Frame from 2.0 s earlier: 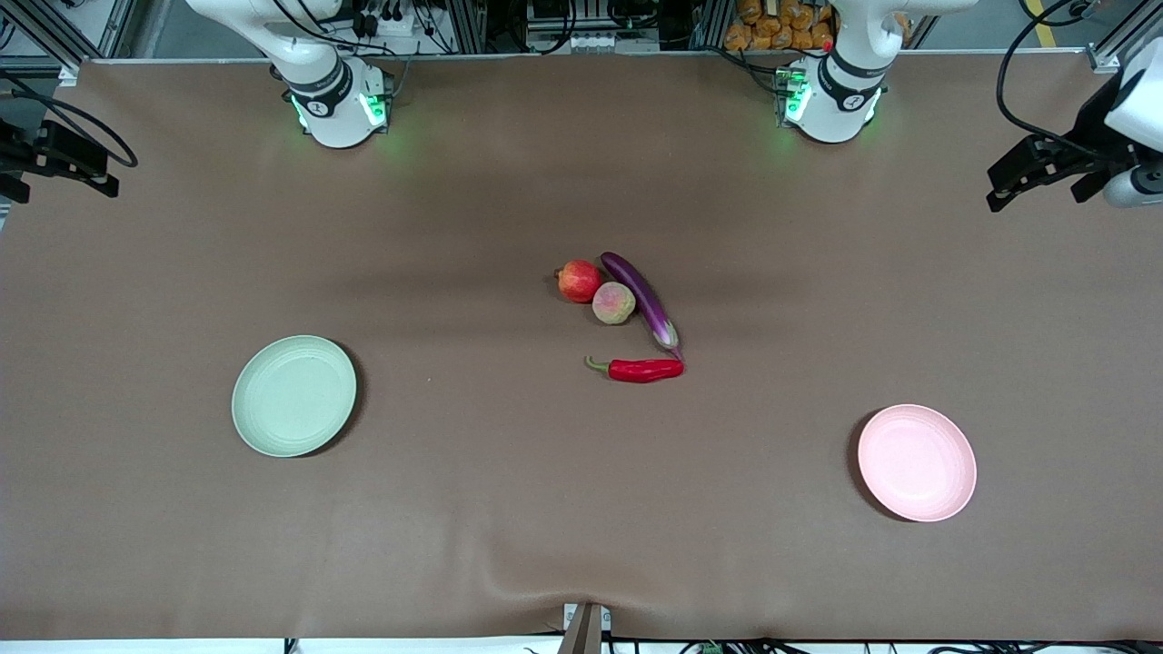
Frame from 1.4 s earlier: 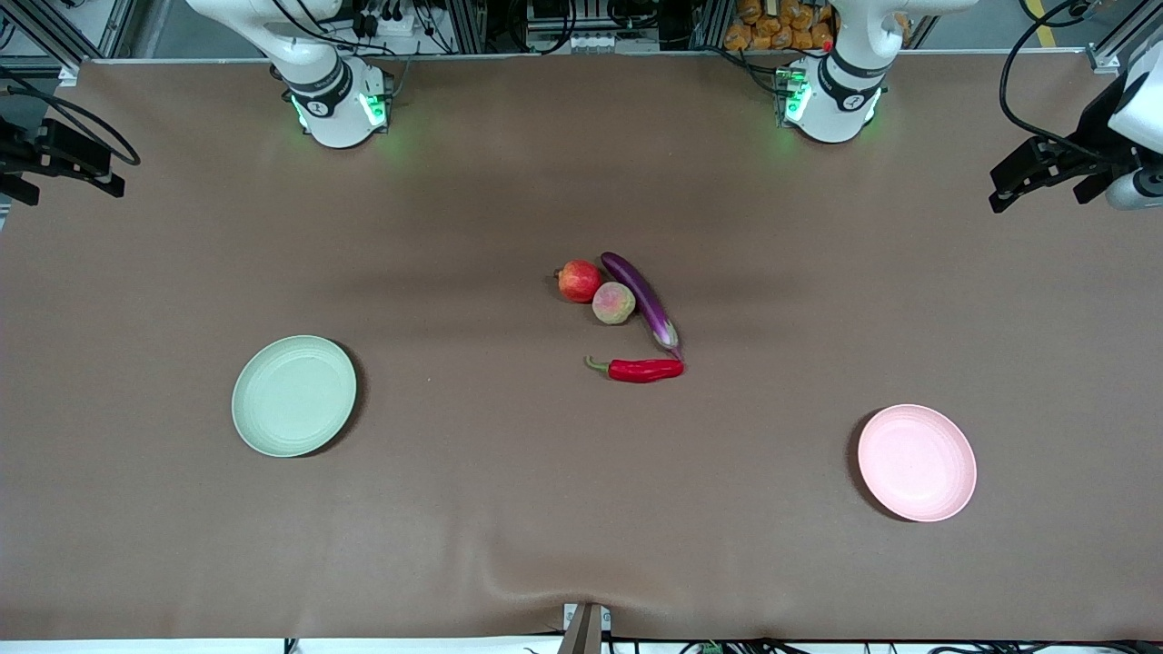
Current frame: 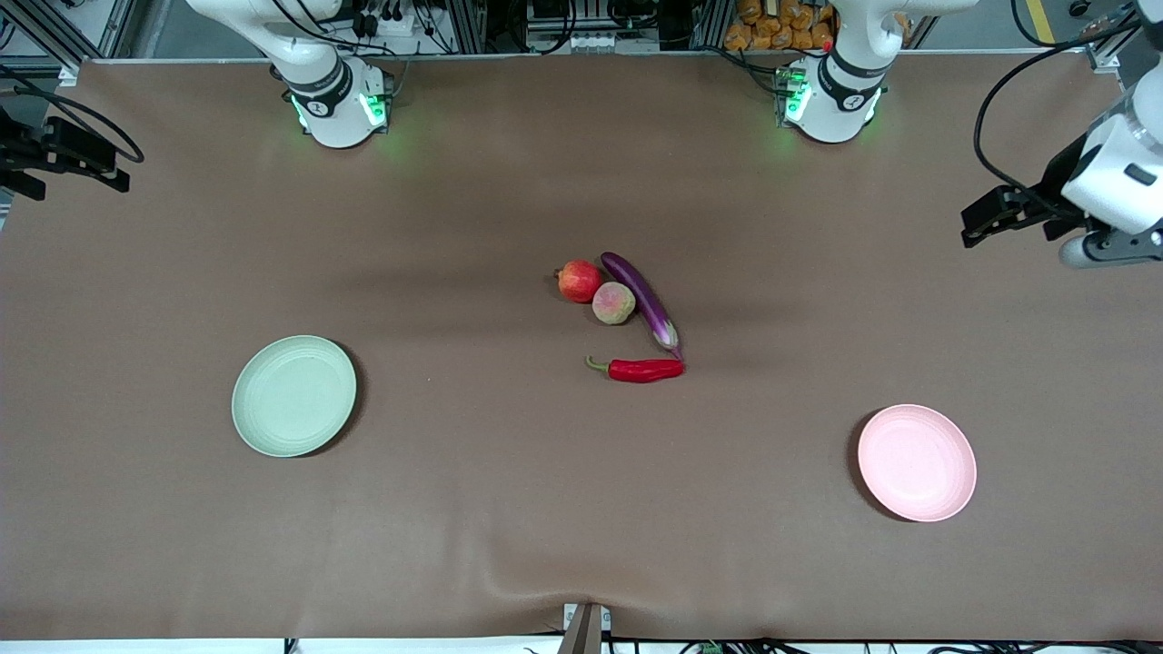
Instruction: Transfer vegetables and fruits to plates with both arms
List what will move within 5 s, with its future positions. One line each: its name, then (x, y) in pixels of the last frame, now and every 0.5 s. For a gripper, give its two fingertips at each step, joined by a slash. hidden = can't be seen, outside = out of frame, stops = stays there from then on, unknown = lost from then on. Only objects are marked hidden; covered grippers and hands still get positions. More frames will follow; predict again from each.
purple eggplant: (643, 302) (643, 302) (643, 302) (643, 302) (643, 302) (708, 308) (781, 315) (860, 339) (921, 405) (931, 438) (932, 439)
robot's left gripper: (962, 244)/(1036, 236) (863, 334)/(922, 318) (720, 362)/(767, 336) (664, 338)/(704, 313) (640, 335)/(671, 313) (650, 328)/(664, 318) (739, 325)/(755, 316) (870, 373)/(887, 366) (927, 437)/(943, 429) (935, 469)/(950, 461) (932, 482)/(969, 460)
robot's right gripper: (50, 193)/(127, 185) (51, 192)/(128, 184) (51, 191)/(129, 183) (52, 191)/(129, 183) (61, 198)/(136, 191) (97, 236)/(165, 230) (126, 235)/(191, 233) (297, 249)/(356, 264) (460, 249)/(508, 275) (545, 248)/(579, 282) (559, 246)/(582, 287)

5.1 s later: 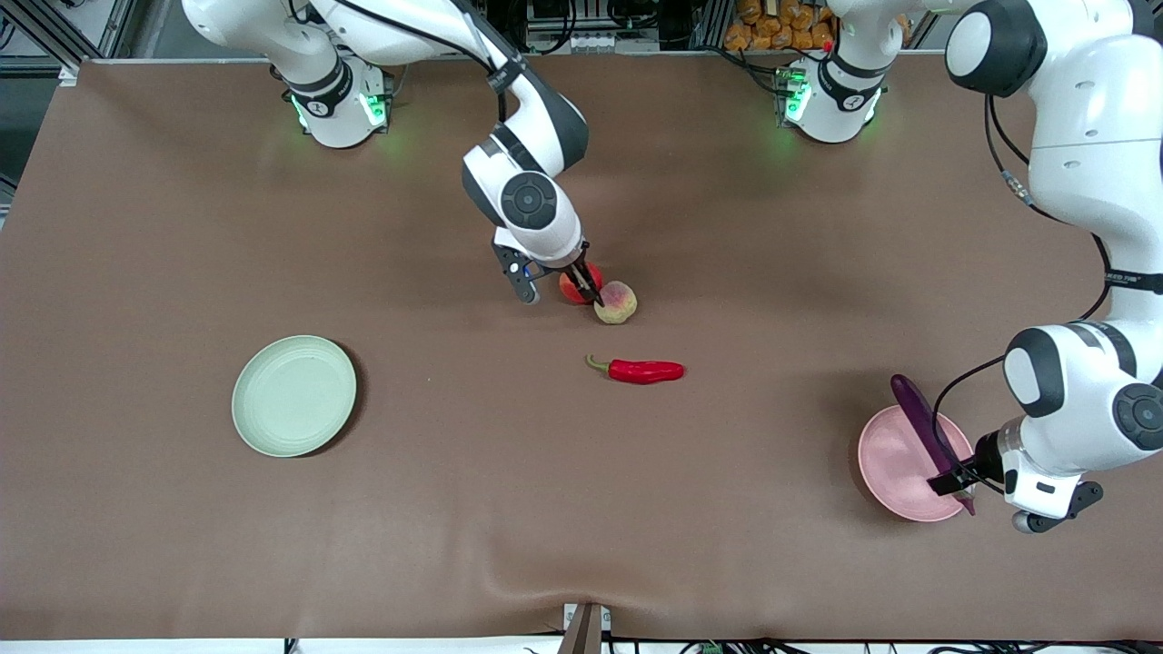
red pomegranate: (580, 282) (577, 283) (572, 286) (456, 311) (323, 343) (274, 370) (286, 359) stops
red chili pepper: (640, 371) (640, 371) (640, 371) (640, 371) (640, 372) (656, 392) (791, 449) (876, 460) (897, 459) (892, 465) (890, 467)
robot's left gripper: (933, 484)/(973, 460) (879, 464)/(915, 430) (745, 440)/(764, 391) (663, 407)/(669, 358) (634, 389)/(638, 344) (653, 401)/(654, 384) (796, 465)/(801, 448) (872, 470)/(884, 458) (884, 468)/(904, 453) (927, 488)/(967, 461) (1030, 424)/(1089, 400)
robot's right gripper: (563, 246)/(586, 286) (564, 255)/(585, 293) (554, 264)/(575, 298) (457, 285)/(487, 321) (288, 333)/(328, 360) (246, 362)/(282, 384) (249, 347)/(294, 370) (324, 328)/(368, 357) (508, 312)/(548, 344) (583, 285)/(624, 309) (601, 283)/(636, 304)

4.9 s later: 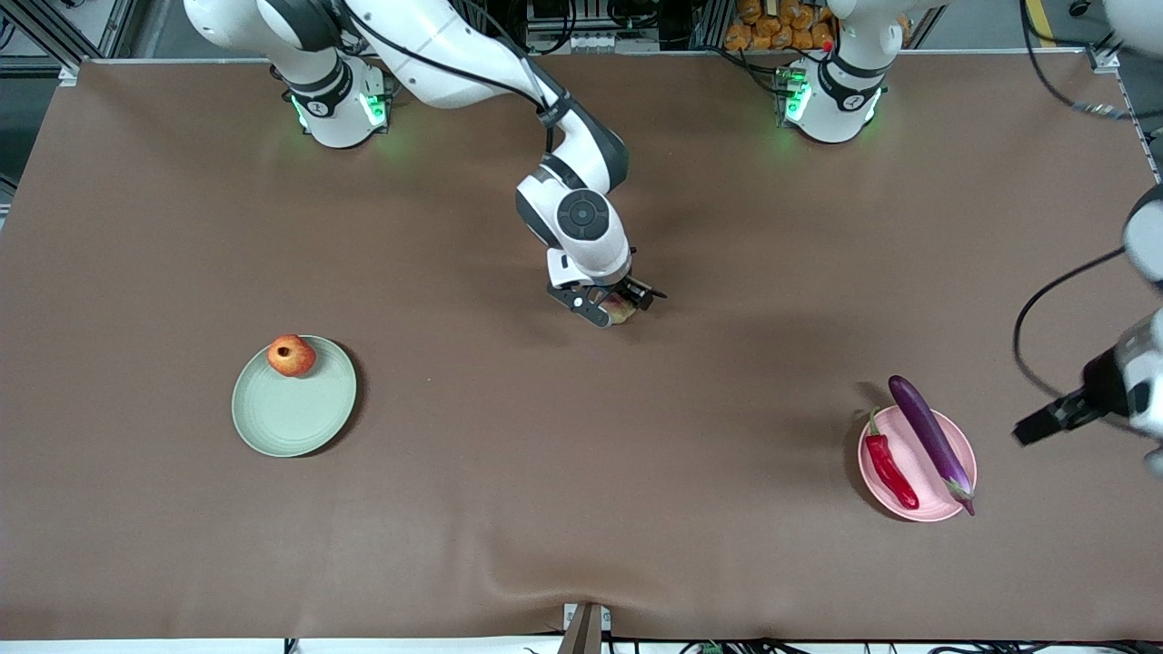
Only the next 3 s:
pink-green peach: (614, 302) (558, 331) (364, 364) (301, 398) (320, 394) stops
robot's left gripper: (1022, 435)/(1078, 409) (1033, 309)/(1106, 287) (1043, 244)/(1117, 226) (1014, 249)/(1089, 237) (1010, 259)/(1084, 249) (985, 257)/(1061, 251) (993, 256)/(1069, 249)
robot's right gripper: (601, 281)/(637, 303) (546, 313)/(576, 334) (352, 348)/(390, 367) (287, 388)/(321, 401) (284, 382)/(329, 397) (220, 357)/(277, 363) (120, 263)/(189, 262)

